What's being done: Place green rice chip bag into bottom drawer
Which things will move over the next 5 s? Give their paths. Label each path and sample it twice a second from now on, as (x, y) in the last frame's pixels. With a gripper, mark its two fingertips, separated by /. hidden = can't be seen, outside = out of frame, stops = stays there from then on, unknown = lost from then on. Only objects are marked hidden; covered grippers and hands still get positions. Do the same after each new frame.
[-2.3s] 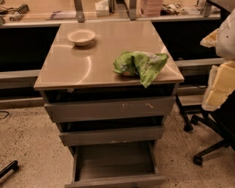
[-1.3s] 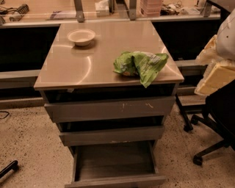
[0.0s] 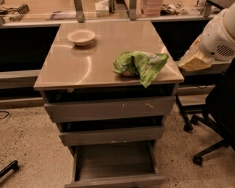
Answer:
robot gripper: (179, 66)/(180, 62) (178, 65)/(179, 61) (167, 59)/(168, 55) (153, 55)/(158, 46) (145, 63)/(157, 38) (138, 69)/(155, 34) (134, 72)/(151, 40) (131, 76)/(147, 48) (129, 79)/(143, 54) (131, 75)/(140, 57) (131, 73)/(137, 58)

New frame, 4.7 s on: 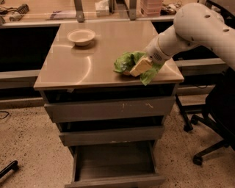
green rice chip bag: (140, 65) (137, 68) (133, 76) (132, 79) (127, 88) (131, 114) (136, 140) (136, 144) (137, 154) (138, 163) (136, 167)
robot gripper: (131, 74)/(139, 58) (131, 73)/(135, 57) (130, 79)/(133, 62) (130, 82)/(132, 65) (126, 92)/(126, 73) (130, 118)/(130, 101) (135, 144)/(135, 129) (136, 147)/(136, 132) (137, 158)/(136, 144) (138, 167)/(137, 153) (137, 171)/(136, 158)

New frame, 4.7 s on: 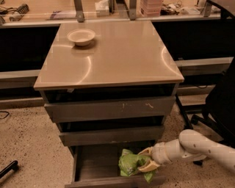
green rice chip bag: (138, 165) (135, 168) (131, 171) (126, 171) (124, 171) (122, 170) (120, 165) (120, 162) (122, 161) stops
robot gripper: (138, 169)/(137, 156) (137, 172)/(135, 160) (133, 175)/(131, 162) (128, 175)/(126, 163) (126, 174)/(123, 163) (124, 173)/(122, 162) (123, 169)/(121, 158) (123, 165)/(121, 155) (123, 165)/(122, 154) stops

